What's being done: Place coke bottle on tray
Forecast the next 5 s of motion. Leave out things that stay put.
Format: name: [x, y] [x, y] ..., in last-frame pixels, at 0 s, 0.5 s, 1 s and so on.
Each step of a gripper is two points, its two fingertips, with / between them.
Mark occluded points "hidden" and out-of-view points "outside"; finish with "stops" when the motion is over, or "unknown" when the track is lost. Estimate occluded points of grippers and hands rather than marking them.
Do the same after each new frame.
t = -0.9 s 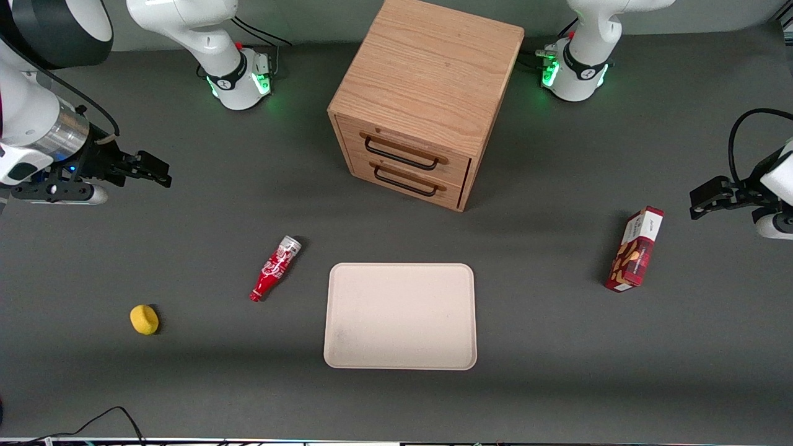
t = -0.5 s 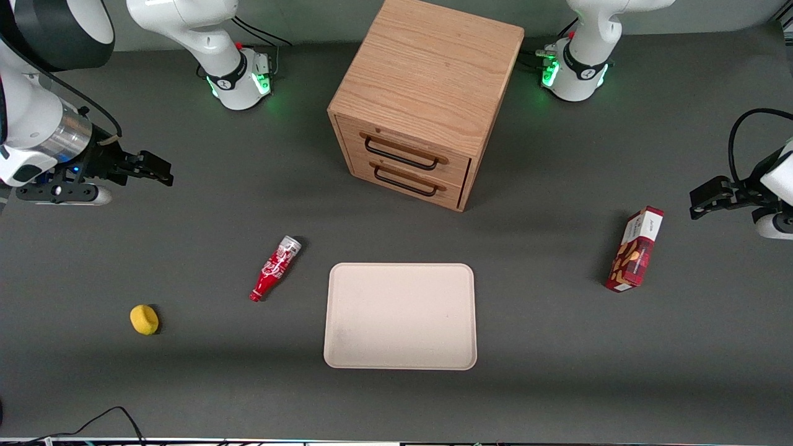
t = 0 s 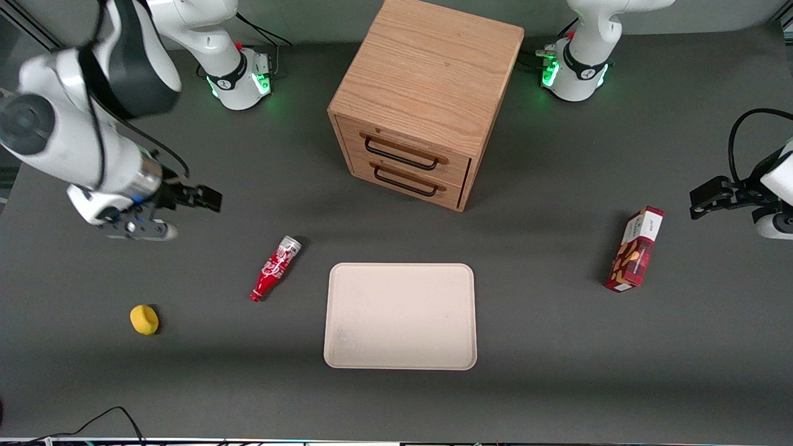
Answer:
red coke bottle: [276, 268] [276, 268] [276, 268] [276, 268] [276, 268] [275, 267] [252, 256] [186, 214] [187, 221] [248, 257] [310, 294]
gripper: [176, 206]/[217, 208] [243, 252]/[275, 265] [257, 257]/[284, 274] [266, 256]/[292, 272] [270, 259]/[289, 270] [272, 260]/[287, 269] [250, 246]/[267, 256] [179, 202]/[202, 210] [183, 212]/[208, 217] [294, 277]/[317, 279] [329, 301]/[349, 303]

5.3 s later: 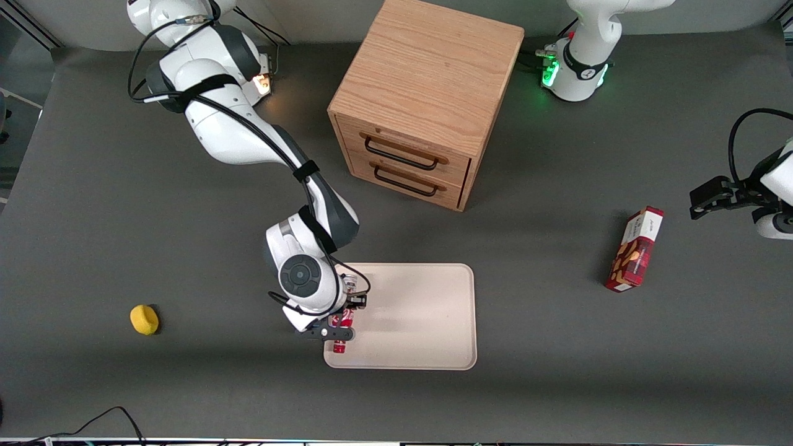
gripper: [335, 305]/[354, 306] [336, 308]/[355, 308] [329, 311]/[359, 311] [327, 312]/[360, 311] [325, 313]/[359, 312] [325, 314]/[359, 313] [296, 299]/[333, 300] [218, 255]/[260, 254] [161, 201]/[204, 198] [145, 182]/[188, 180] [124, 161]/[168, 160]

